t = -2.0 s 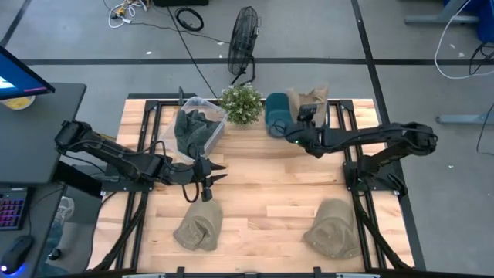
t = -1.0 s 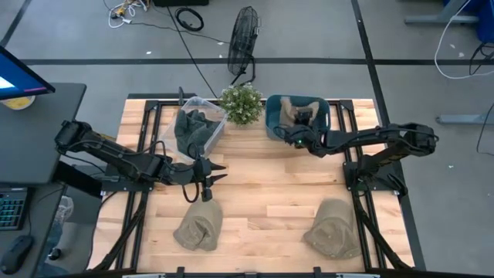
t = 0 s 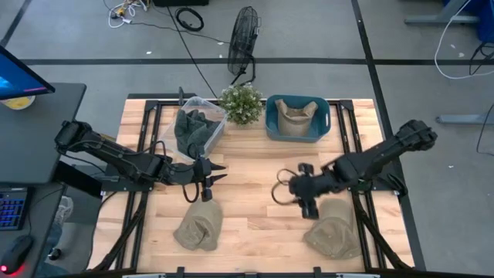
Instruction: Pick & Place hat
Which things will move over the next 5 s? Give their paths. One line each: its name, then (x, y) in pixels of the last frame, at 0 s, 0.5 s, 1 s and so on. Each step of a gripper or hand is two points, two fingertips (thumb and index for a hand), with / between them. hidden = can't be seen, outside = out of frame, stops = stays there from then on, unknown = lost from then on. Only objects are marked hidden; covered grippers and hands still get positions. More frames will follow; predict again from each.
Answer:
tan beanie hat: (333, 230) (334, 230) (334, 231) (331, 230) (314, 224) (294, 176) (292, 146) (294, 124) (293, 110) (289, 110) (294, 110)
human hand: outside outside outside outside (7, 243)/(24, 246) (9, 237)/(23, 237) (8, 237)/(21, 234) (6, 239)/(19, 233) (4, 240)/(18, 232) (3, 241)/(17, 232) (2, 246)/(13, 238)
robot's right gripper: (293, 202)/(293, 192) (327, 219)/(330, 209) (338, 229)/(340, 219) (337, 226)/(337, 217) (323, 221)/(323, 220) (300, 177)/(300, 177) (307, 114)/(307, 114) (300, 105)/(300, 104) (299, 106)/(299, 106) stops

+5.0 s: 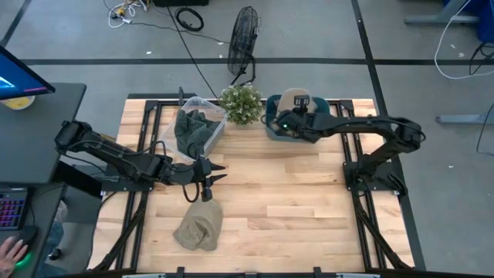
tan beanie hat: (200, 225) (200, 225) (200, 225) (200, 225) (200, 225) (200, 225) (202, 227) (236, 203) (245, 188) (247, 188) (264, 168)
robot's left gripper: (226, 168)/(227, 175) (226, 168)/(227, 175) (226, 168)/(227, 175) (221, 184)/(221, 190) (202, 211)/(202, 217) (196, 221)/(196, 229) (199, 219)/(198, 228) (228, 199)/(228, 200) (243, 184)/(243, 184) (244, 183)/(244, 184) (243, 172)/(245, 180)
robot's right gripper: (297, 109)/(297, 109) (290, 121)/(290, 120) (293, 123)/(292, 116) (282, 153)/(283, 145) (271, 191)/(269, 180) (263, 200)/(261, 186) (256, 200)/(254, 186) (249, 203)/(246, 188) (245, 187)/(245, 173) (249, 178)/(249, 176) (266, 160)/(266, 159)

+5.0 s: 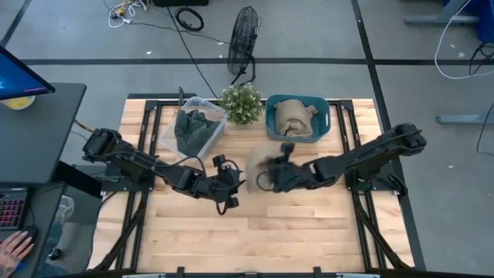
tan beanie hat: (264, 168) (304, 118) stops
robot's left gripper: (243, 172)/(245, 180) (243, 166)/(246, 174) (243, 166)/(245, 173) (243, 166)/(245, 173) (241, 165)/(244, 172) (208, 148)/(213, 155) (198, 148)/(203, 154) (189, 139)/(193, 144) (188, 145)/(191, 151) (189, 151)/(190, 158) (191, 155)/(192, 162)
robot's right gripper: (266, 160)/(266, 159) (309, 112)/(309, 111) (311, 107)/(311, 107) (313, 110)/(314, 106) (318, 111)/(323, 104) (310, 125)/(314, 118) (312, 140)/(314, 133) (322, 139)/(323, 133) (313, 146)/(314, 139) (308, 152)/(309, 146) (308, 154)/(309, 147)

